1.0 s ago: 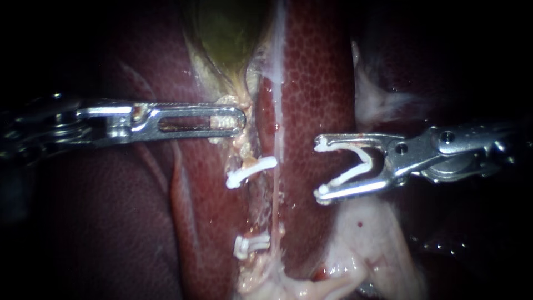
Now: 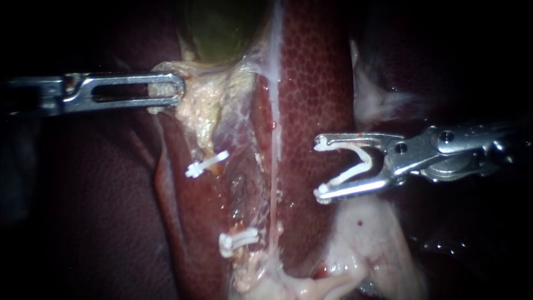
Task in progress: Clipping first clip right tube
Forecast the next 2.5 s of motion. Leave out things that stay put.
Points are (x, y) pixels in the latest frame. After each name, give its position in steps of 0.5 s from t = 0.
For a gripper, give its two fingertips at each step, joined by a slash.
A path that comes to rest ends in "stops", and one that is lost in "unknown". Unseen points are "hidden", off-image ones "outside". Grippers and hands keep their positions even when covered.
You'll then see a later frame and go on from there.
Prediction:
white surgical clip: (345, 166) (331, 175) (308, 197) (285, 218) (275, 224) (269, 226)
right gripper: (315, 140)/(316, 198) (303, 150)/(302, 206) (285, 179)/(282, 224) (263, 204)/(262, 242) (254, 214)/(254, 243) (247, 220)/(250, 241)

